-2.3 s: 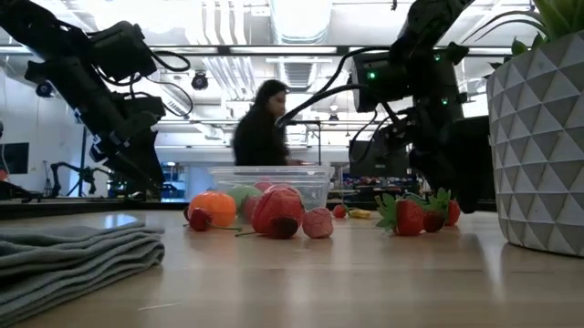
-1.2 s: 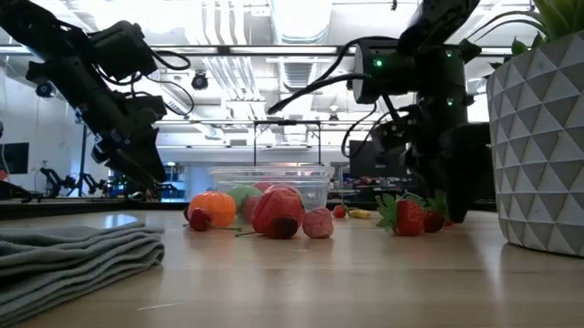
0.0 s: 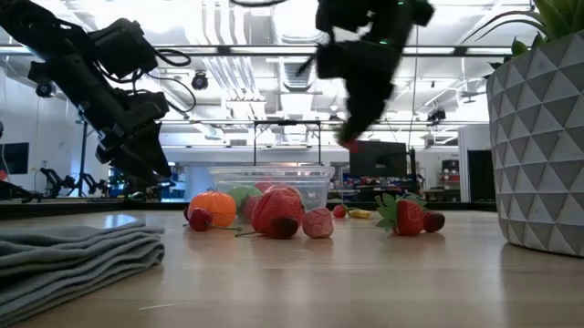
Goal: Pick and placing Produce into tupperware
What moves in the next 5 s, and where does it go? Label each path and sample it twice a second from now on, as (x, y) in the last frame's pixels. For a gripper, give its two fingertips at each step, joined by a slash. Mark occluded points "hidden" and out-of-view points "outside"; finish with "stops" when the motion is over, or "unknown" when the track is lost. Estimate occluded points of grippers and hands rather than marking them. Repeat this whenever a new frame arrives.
leafy red strawberry: (348, 141) (291, 155) (265, 176) (261, 185) stops
dark red cherry: (192, 214) (192, 214) (192, 214) (192, 214) (192, 214) (192, 214) (192, 214) (187, 209) (181, 202) (175, 195) (196, 138)
orange tangerine: (213, 210) (213, 210) (213, 210) (213, 210) (213, 210) (213, 210) (213, 210) (216, 210) (220, 210) stops
robot's left gripper: (157, 182)/(170, 175) (160, 182)/(174, 170) (160, 183)/(174, 162) (180, 167)/(194, 134) (174, 188)/(161, 168) (192, 203)/(179, 200) (196, 210)/(184, 209) (204, 219)/(195, 222) (203, 222)/(199, 223) (180, 200)/(175, 200) (209, 141)/(206, 141)
robot's right gripper: (344, 144)/(345, 149) (279, 160)/(281, 166) (283, 154)/(286, 163) (342, 151)/(346, 157) (386, 162)/(394, 169) (390, 161)/(399, 169) (391, 162)/(399, 169) (392, 163)/(400, 170) (392, 163)/(400, 170) (391, 163)/(399, 170) (383, 161)/(392, 168)

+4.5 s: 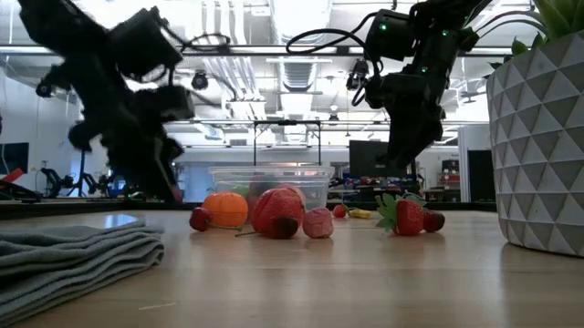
dark red cherry: (175, 195) (196, 138) hidden hidden hidden hidden hidden hidden hidden hidden hidden
robot's left gripper: (180, 200)/(175, 200) (209, 141)/(206, 141) (268, 148)/(268, 150) (259, 154)/(263, 160) (230, 118)/(241, 117) (217, 102)/(231, 91) (200, 98)/(215, 90) (193, 107)/(208, 100) stops
robot's right gripper: (391, 163)/(399, 170) (383, 161)/(392, 168) (380, 156)/(389, 164) (378, 128)/(389, 132) (381, 109)/(397, 114) (340, 118)/(357, 131) (309, 161)/(327, 165) (287, 179)/(304, 182) (288, 189)/(305, 192) (286, 195)/(303, 199) (283, 202)/(302, 207)

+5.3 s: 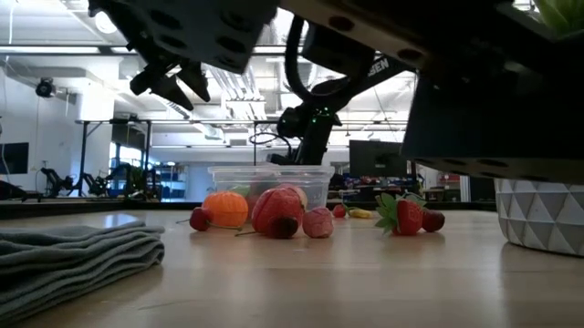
small red fruit: hidden hidden hidden hidden hidden (287, 148) (311, 159) hidden hidden hidden hidden
robot's left gripper: (193, 107)/(208, 100) (193, 107)/(208, 100) (193, 107)/(208, 100) (193, 107)/(208, 100) (193, 107)/(208, 100) (193, 107)/(208, 100) (187, 114)/(202, 103) (187, 114)/(202, 104) (178, 138)/(179, 128) (182, 152)/(167, 141) (201, 192)/(188, 190)
robot's right gripper: (286, 202)/(304, 207) (290, 203)/(302, 207) (287, 206)/(298, 210) (285, 205)/(293, 208) (279, 188)/(287, 192) (285, 146)/(290, 150) (309, 157)/(314, 160) (307, 146)/(316, 152) (349, 131)/(359, 133) (409, 134)/(423, 137) (407, 130)/(421, 134)

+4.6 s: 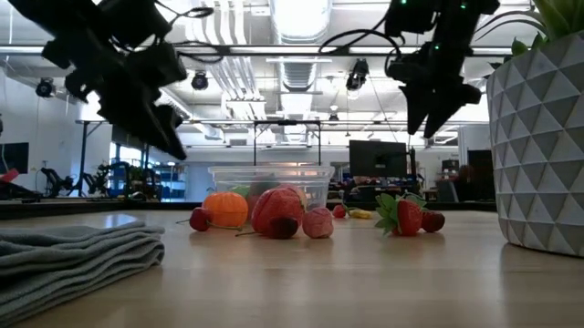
dark cherry with stem: (203, 216) (203, 216) (203, 216) (203, 216) (203, 187) (204, 150) hidden hidden hidden hidden hidden
robot's left gripper: (184, 158)/(170, 151) (201, 198)/(189, 198) (214, 213)/(206, 218) (212, 216)/(206, 218) (208, 224)/(205, 225) (189, 185)/(187, 185) (241, 121)/(241, 119) (245, 148)/(249, 146) (215, 114)/(221, 109) (185, 128)/(189, 125) (176, 140)/(178, 139)
robot's right gripper: (412, 135)/(426, 138) (404, 126)/(418, 131) (401, 122)/(415, 127) (401, 123)/(415, 127) (401, 123)/(415, 127) (401, 123)/(415, 127) (401, 124)/(414, 128) (400, 125)/(414, 129) (397, 176)/(402, 177) (361, 183)/(375, 187) (358, 200)/(377, 204)

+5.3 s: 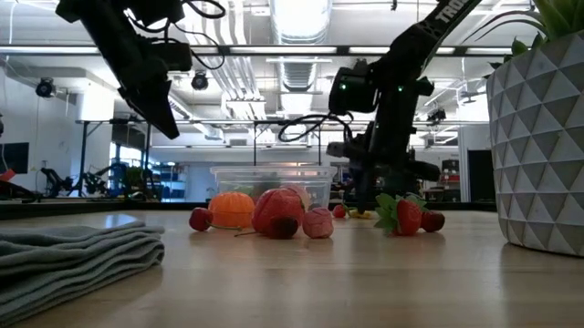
small yellow banana: (360, 214) (360, 214) (361, 213) (348, 174) (335, 134) hidden hidden hidden hidden hidden hidden
small red fruit with green stem: (339, 211) (339, 211) (339, 211) (353, 211) (367, 210) stops
robot's left gripper: (176, 136)/(178, 136) (175, 135)/(179, 133) (175, 135)/(179, 133) (175, 135)/(179, 133) (177, 134)/(181, 132) (176, 134)/(182, 131) (168, 147)/(180, 136) (193, 143)/(188, 137) (205, 123)/(218, 108) (188, 128)/(179, 111) (191, 164)/(170, 155)
robot's right gripper: (361, 214)/(382, 217) (348, 213)/(366, 213) (358, 219)/(368, 218) (376, 207)/(381, 207) (318, 128)/(323, 132) (292, 143)/(304, 149) (337, 137)/(354, 140) (354, 145)/(369, 145) (357, 142)/(372, 143) (369, 141)/(383, 141) (380, 142)/(391, 140)

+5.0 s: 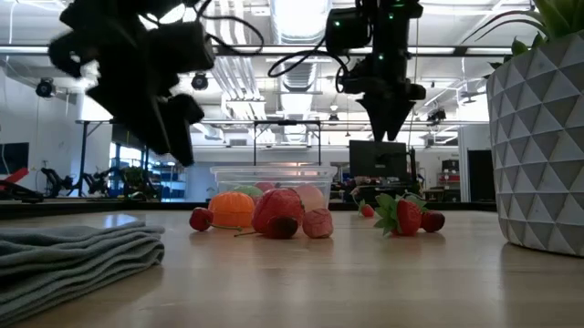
red cherry with stem: (201, 220) (201, 220) (201, 220) (201, 220) (203, 219) (205, 219) (210, 215) (193, 197) (236, 131) hidden hidden
robot's left gripper: (191, 164)/(170, 155) (203, 202)/(187, 198) (209, 209)/(195, 209) (210, 215)/(198, 216) (210, 217)/(203, 221) (210, 216)/(203, 220) (215, 214)/(211, 215) (200, 195)/(193, 194) (238, 131)/(239, 130) (241, 141)/(248, 137) (164, 140)/(174, 131)
robot's right gripper: (380, 142)/(391, 140) (390, 150)/(399, 147) (389, 148)/(398, 145) (389, 147)/(398, 145) (386, 147)/(396, 145) (385, 147)/(395, 145) (385, 147)/(395, 145) (386, 147)/(395, 145) (385, 147)/(394, 145) (372, 146)/(381, 145) (325, 146)/(341, 155)

